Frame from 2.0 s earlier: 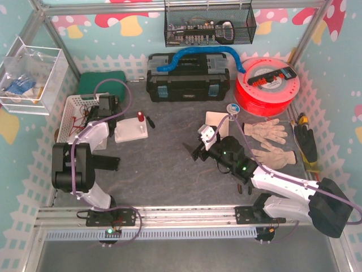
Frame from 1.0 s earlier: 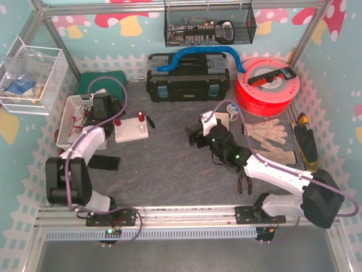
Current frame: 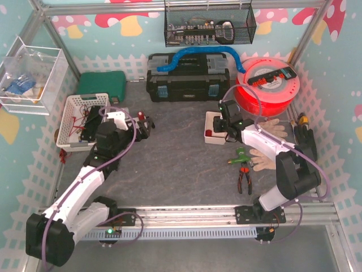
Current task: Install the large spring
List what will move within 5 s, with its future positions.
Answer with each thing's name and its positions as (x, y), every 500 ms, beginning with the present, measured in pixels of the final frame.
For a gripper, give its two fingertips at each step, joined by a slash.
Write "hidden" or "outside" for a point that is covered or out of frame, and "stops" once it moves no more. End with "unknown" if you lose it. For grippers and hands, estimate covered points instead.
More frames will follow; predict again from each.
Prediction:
large red spring: (209, 133) (209, 133) (209, 133) (209, 133) (210, 133) (212, 130) hidden (189, 114) (184, 112) (181, 109) (180, 110)
left gripper: (155, 127)/(149, 117) (154, 125)/(148, 115) (150, 116)/(145, 106) (150, 112)/(144, 101) (149, 107)/(142, 98) (141, 102)/(133, 93) (153, 106)/(147, 97) (172, 109)/(171, 101) (180, 109)/(179, 102) (181, 111)/(181, 106) (180, 112)/(180, 108)
right gripper: (214, 129)/(215, 119) (211, 129)/(212, 118) (210, 127)/(211, 117) (208, 131)/(210, 123) (208, 132)/(213, 128) (210, 129)/(215, 127) (204, 113)/(207, 109) (187, 116)/(190, 112) (182, 115)/(185, 110) stops

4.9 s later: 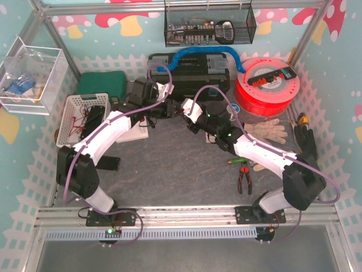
large red spring: (180, 110) (179, 110) (157, 110) hidden hidden hidden (119, 134) stops
left gripper: (180, 112)/(180, 108) (178, 112)/(179, 108) (156, 112)/(157, 107) (131, 122)/(130, 118) (120, 132)/(118, 128) (120, 133)/(117, 130) (123, 131)/(116, 127) (128, 120)/(119, 114) (131, 117)/(122, 108) (132, 118)/(124, 109) (133, 118)/(125, 109)
right gripper: (180, 113)/(183, 108) (176, 118)/(182, 107) (181, 122)/(191, 112) (194, 125)/(206, 116) (204, 128)/(217, 120) (205, 128)/(217, 121) (202, 127)/(215, 119) (207, 127)/(213, 117) (210, 126)/(215, 115) (221, 131)/(214, 121) (222, 135)/(214, 128)

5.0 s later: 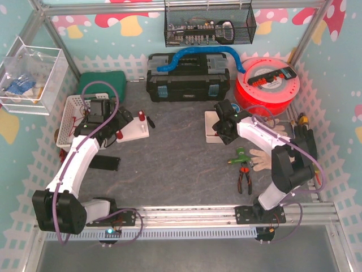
large red spring: (220, 135) (219, 134) (217, 132) (216, 131) (215, 130) (214, 132) (211, 132) (213, 131) hidden (185, 124) (175, 126)
small white plastic bin: (217, 127) (216, 126) (211, 126) (207, 128) (207, 128) (209, 129) stops
left gripper: (134, 118)/(125, 109) (134, 118)/(125, 109) (134, 118)/(125, 109) (134, 118)/(125, 109) (134, 118)/(125, 109) (134, 118)/(125, 108) (133, 117)/(124, 108) (132, 116)/(124, 107) (143, 114)/(137, 106) (165, 119)/(162, 113) (171, 124)/(169, 118)
right gripper: (222, 135)/(214, 128) (221, 135)/(214, 129) (218, 131)/(218, 128) (214, 127)/(219, 127) (209, 119)/(219, 122) (209, 131)/(218, 132) (208, 130)/(215, 132) (208, 129)/(214, 129) (199, 122)/(201, 117) (182, 127)/(185, 122) (172, 129)/(175, 124)

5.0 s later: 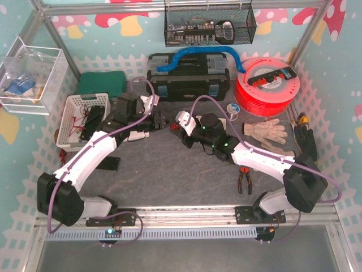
large red spring: (174, 126) (173, 126) (173, 125) (174, 127) (153, 121) (143, 118) hidden hidden hidden (143, 129) (143, 129)
left gripper: (171, 124)/(170, 118) (172, 126)/(172, 120) (173, 127)/(173, 122) (172, 127)/(173, 123) (151, 122)/(153, 118) (141, 120)/(143, 116) (142, 125)/(143, 121) (143, 126)/(144, 122) (143, 130)/(144, 125) (149, 126)/(144, 116) (150, 120)/(144, 110)
right gripper: (171, 129)/(175, 124) (170, 130)/(174, 125) (171, 129)/(174, 124) (168, 133)/(175, 121) (171, 136)/(180, 123) (175, 136)/(183, 124) (174, 133)/(183, 121) (174, 133)/(183, 121) (174, 132)/(183, 120) (188, 124)/(198, 115) (230, 123)/(243, 118)

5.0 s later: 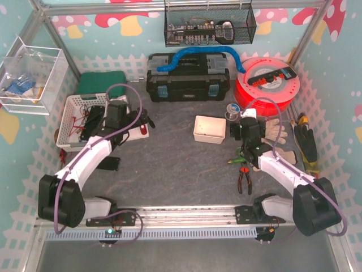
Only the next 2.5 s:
left gripper: (150, 120)/(144, 110) (134, 120)/(123, 116) (127, 127)/(112, 126) (131, 120)/(114, 119) stops
right gripper: (231, 123)/(245, 118) (248, 130)/(262, 127) (244, 121)/(259, 119) (243, 124)/(257, 122) stops

